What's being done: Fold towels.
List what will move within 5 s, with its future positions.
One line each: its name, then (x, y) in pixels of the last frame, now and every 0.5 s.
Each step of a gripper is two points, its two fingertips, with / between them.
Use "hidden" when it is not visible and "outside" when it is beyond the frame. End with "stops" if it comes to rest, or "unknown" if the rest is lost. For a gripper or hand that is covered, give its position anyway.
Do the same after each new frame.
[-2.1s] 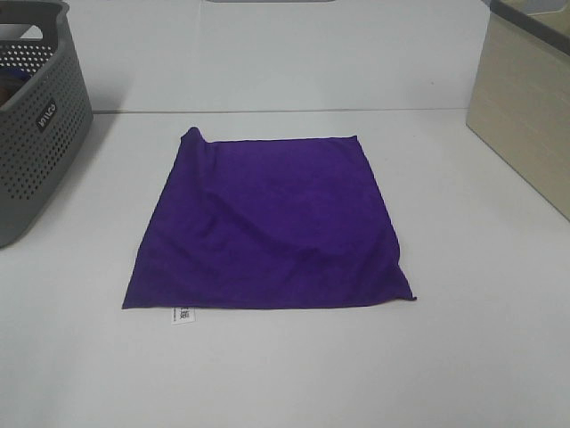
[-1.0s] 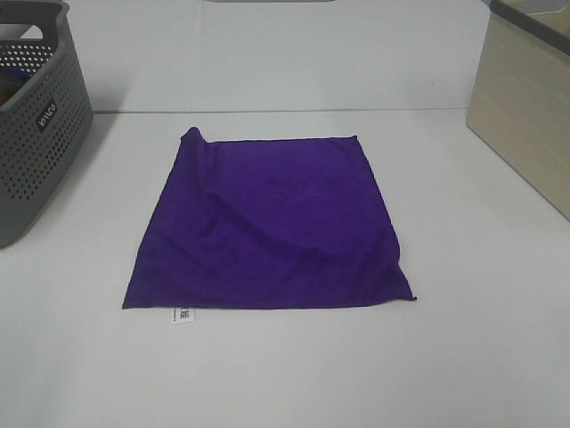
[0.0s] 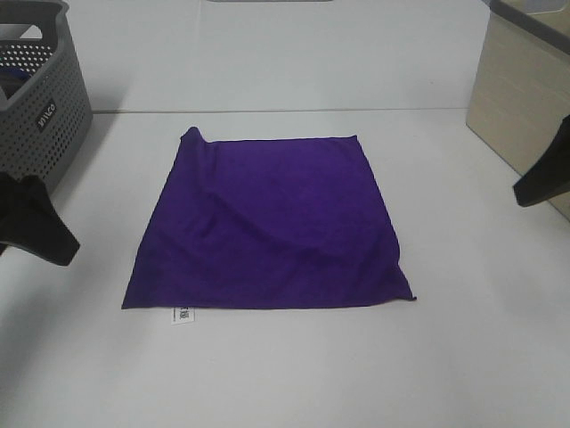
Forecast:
purple towel: (270, 226) (270, 226) (270, 226) (270, 226) (270, 226) (272, 225) (275, 224) (276, 220) (275, 209) (275, 198) (274, 184)
left gripper: (73, 258)/(2, 257) (105, 267)/(45, 273) (136, 274)/(84, 286) (159, 271)/(104, 282) (184, 267)/(134, 283) (201, 265)/(149, 281) (218, 263)/(164, 279) (225, 257)/(174, 272) (211, 244)/(177, 255) (196, 231)/(179, 239) (188, 206)/(181, 211)
right gripper: (517, 197)/(568, 232) (489, 216)/(540, 250) (457, 234)/(508, 267) (405, 245)/(456, 274) (380, 240)/(429, 269) (377, 252)/(413, 272) (373, 265)/(397, 275) (372, 263)/(386, 267) (378, 234)/(388, 239) (384, 205)/(391, 210) (380, 165)/(384, 170)

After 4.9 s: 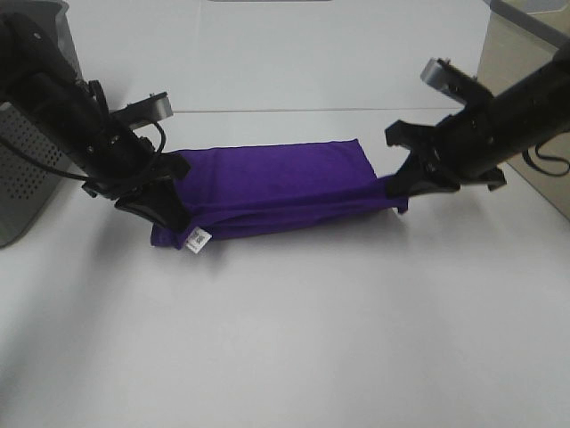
purple towel: (274, 191) (271, 166) (266, 165) (268, 167) (269, 168) (269, 168) (269, 168) (269, 168) (271, 168) (252, 157) (280, 161)
left gripper: (188, 224)/(181, 229) (188, 162)/(183, 166) (191, 158)/(185, 162) (210, 165)/(179, 171) (212, 165)/(160, 171) (175, 172)/(126, 186) (176, 169)/(128, 188) (208, 157)/(163, 178) (198, 172)/(187, 178) (192, 125)/(186, 129) (258, 131)/(252, 136)
right gripper: (387, 188)/(392, 193) (360, 109)/(365, 113) (354, 119)/(360, 124) (350, 138)/(375, 144) (364, 136)/(410, 139) (382, 110)/(438, 113) (392, 91)/(452, 96) (394, 79)/(455, 84) (406, 49)/(471, 52) (470, 43)/(551, 45) (530, 83)/(568, 80)

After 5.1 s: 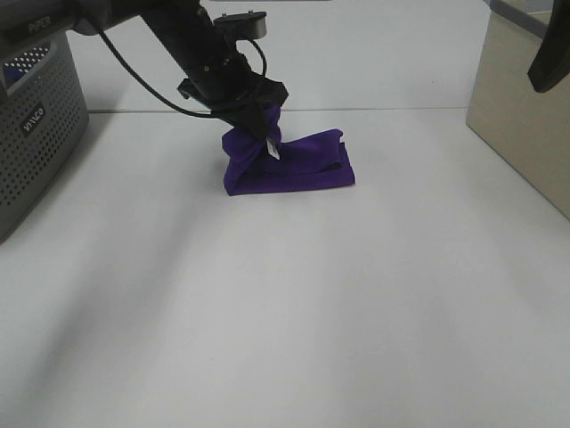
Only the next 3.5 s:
left gripper: (268, 133)/(262, 137) (314, 124)/(292, 128) (360, 115)/(322, 119) (274, 71)/(235, 65) outside outside outside outside
right gripper: (538, 88)/(568, 85) (537, 96)/(568, 92) (535, 103)/(568, 100) (536, 103)/(568, 99) (544, 93)/(568, 89) outside outside outside

